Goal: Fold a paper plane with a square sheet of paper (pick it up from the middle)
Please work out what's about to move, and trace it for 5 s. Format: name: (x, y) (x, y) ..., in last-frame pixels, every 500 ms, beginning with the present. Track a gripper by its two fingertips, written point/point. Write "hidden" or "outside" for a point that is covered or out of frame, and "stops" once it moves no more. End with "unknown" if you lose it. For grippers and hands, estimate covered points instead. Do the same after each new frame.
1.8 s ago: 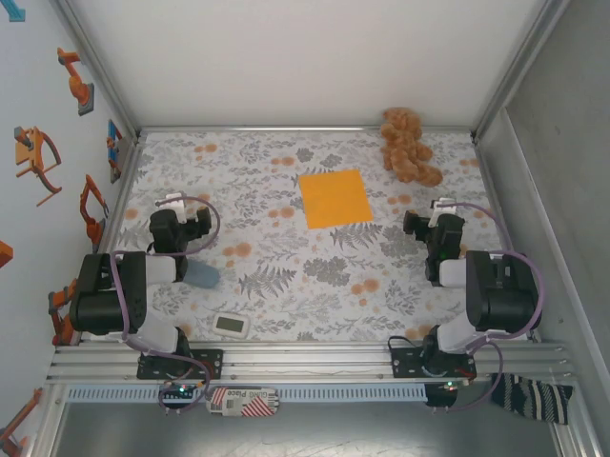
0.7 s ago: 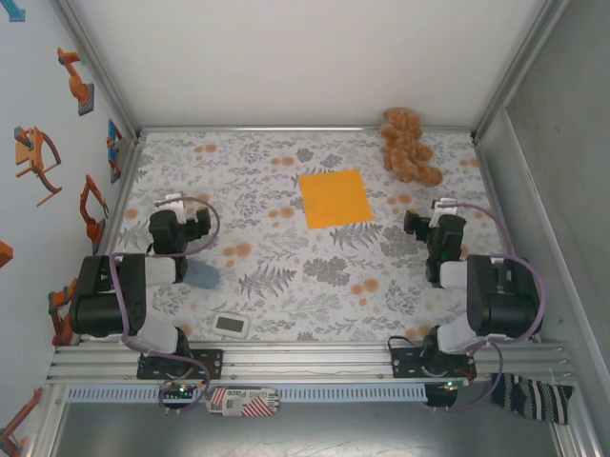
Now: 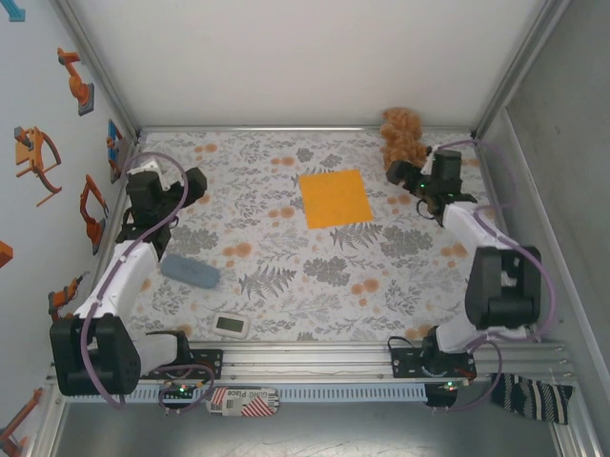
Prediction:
orange square sheet of paper: (335, 198) (335, 198) (334, 203) (328, 247) (327, 256) (327, 256) (327, 256) (324, 253) (318, 249) (313, 246) (309, 245)
robot's left gripper: (170, 188)/(198, 175) (210, 201)/(233, 188) (224, 205)/(247, 192) (242, 218)/(263, 202) (284, 241)/(310, 229) (291, 247)/(316, 236) (293, 248)/(317, 237) (295, 248)/(319, 237) (295, 247)/(319, 234) (292, 247)/(317, 237) (293, 247)/(306, 243)
robot's right gripper: (392, 168)/(417, 180) (331, 173)/(352, 183) (330, 182)/(350, 193) (328, 230)/(347, 244) (335, 228)/(351, 236) (345, 249)/(358, 252) (346, 249)/(359, 253) (345, 248)/(357, 252) (332, 241)/(342, 246) (319, 240)/(328, 245) (321, 239)/(330, 245)

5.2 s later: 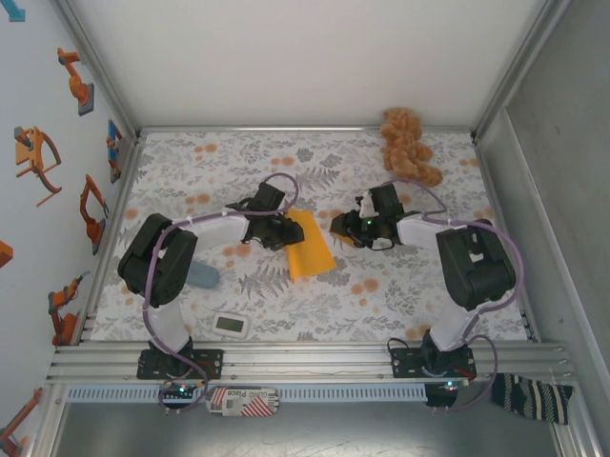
orange square sheet of paper: (308, 245) (299, 206) (301, 195) (301, 192) (299, 197) (305, 196) (329, 186) (314, 207) (310, 211) (307, 215) (305, 218)
robot's left gripper: (293, 242)/(302, 240) (295, 203)/(302, 201) (299, 191)/(304, 188) (295, 191)/(299, 188) (290, 197)/(294, 194) (280, 197)/(293, 188) (231, 209)/(254, 195) (240, 225)/(259, 208) (266, 228)/(286, 213) (283, 223)/(300, 213) (288, 225)/(302, 217)
robot's right gripper: (329, 230)/(338, 237) (324, 193)/(334, 204) (313, 174)/(319, 185) (308, 167)/(311, 177) (311, 177)/(313, 180) (317, 181)/(317, 181) (333, 172)/(333, 172) (298, 199)/(298, 199) (305, 200)/(306, 200) stops

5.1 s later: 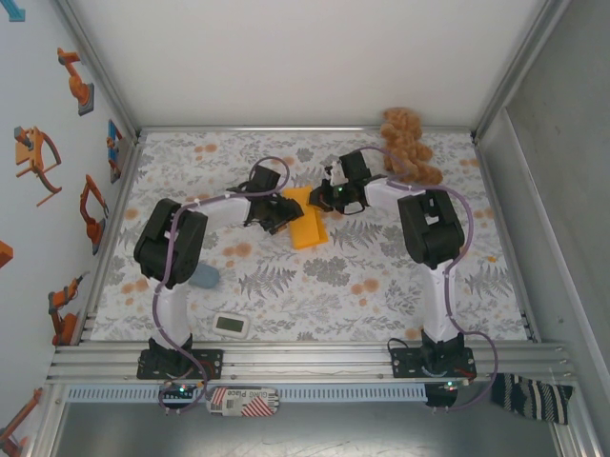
orange square sheet of paper: (305, 218) (306, 220) (306, 221) (307, 225) (306, 227) stops
robot's left gripper: (287, 225)/(301, 218) (286, 226)/(299, 219) (286, 226)/(299, 219) (286, 226)/(302, 220) (287, 226)/(302, 223) (287, 227)/(302, 224) (283, 232)/(301, 227) (289, 236)/(300, 231) (288, 238)/(299, 234) stops
robot's right gripper: (307, 203)/(307, 203) (322, 198)/(325, 200) (318, 219)/(318, 219) (318, 235)/(318, 235) (322, 222)/(324, 224) (309, 229)/(309, 229) (310, 233)/(311, 233) (310, 233)/(311, 233) (324, 217)/(327, 219) (334, 228)/(336, 230) (334, 229)/(337, 230)

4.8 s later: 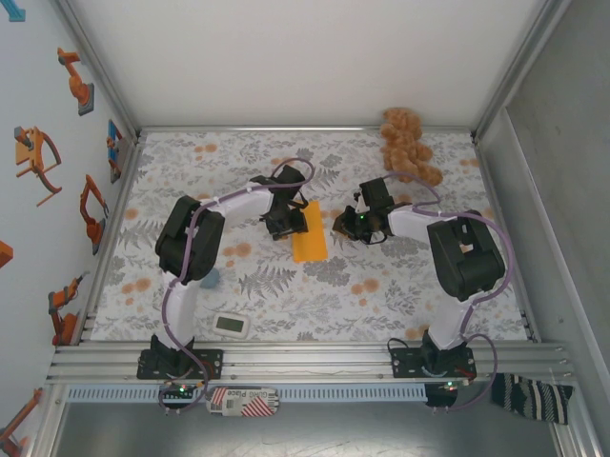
robot's left gripper: (288, 240)/(302, 237) (288, 240)/(303, 236) (288, 240)/(303, 236) (288, 240)/(304, 236) (288, 241)/(304, 237) (288, 241)/(304, 237) (288, 241)/(305, 237) (288, 236)/(308, 232) (294, 218)/(309, 213) (309, 230)/(315, 228) (312, 229)/(314, 228)
robot's right gripper: (334, 229)/(337, 231) (334, 229)/(337, 231) (333, 229)/(336, 231) (330, 231)/(333, 233) (319, 230)/(320, 230) (317, 228)/(317, 228) (317, 231)/(317, 231) stops

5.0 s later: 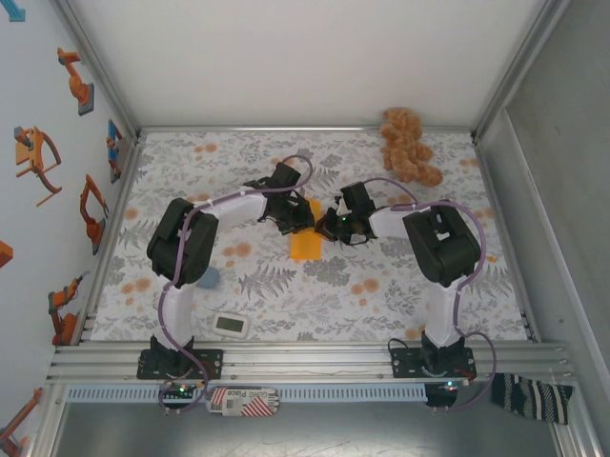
robot's left gripper: (312, 229)/(314, 228) (307, 232)/(309, 231) (299, 235)/(301, 234) (279, 228)/(281, 227) (301, 232)/(304, 231) (280, 225)/(282, 223) (299, 218)/(301, 217) (288, 212)/(290, 211) (276, 202)/(279, 201) (306, 229)/(308, 228) (308, 241)/(310, 240)

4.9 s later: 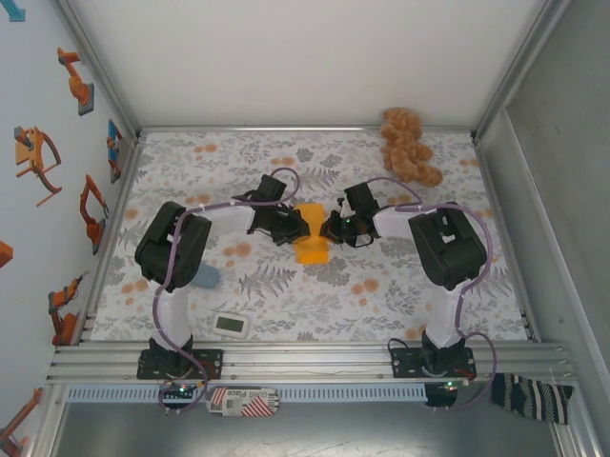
robot's left gripper: (308, 237)/(310, 236) (301, 251)/(303, 250) (293, 248)/(295, 248) (306, 253)/(307, 252) (288, 272)/(290, 272) (292, 235)/(300, 232) (302, 228)/(311, 224) (302, 229)/(310, 226) (304, 233)/(311, 230) stops
robot's right gripper: (321, 236)/(321, 236) (321, 236)/(321, 236) (321, 236)/(321, 236) (321, 236)/(322, 236) (322, 236)/(322, 236) (324, 213)/(327, 214) (335, 222)/(349, 230) (333, 226)/(344, 232) (334, 231)/(343, 237) (333, 256)/(341, 263) (331, 256)/(335, 260)

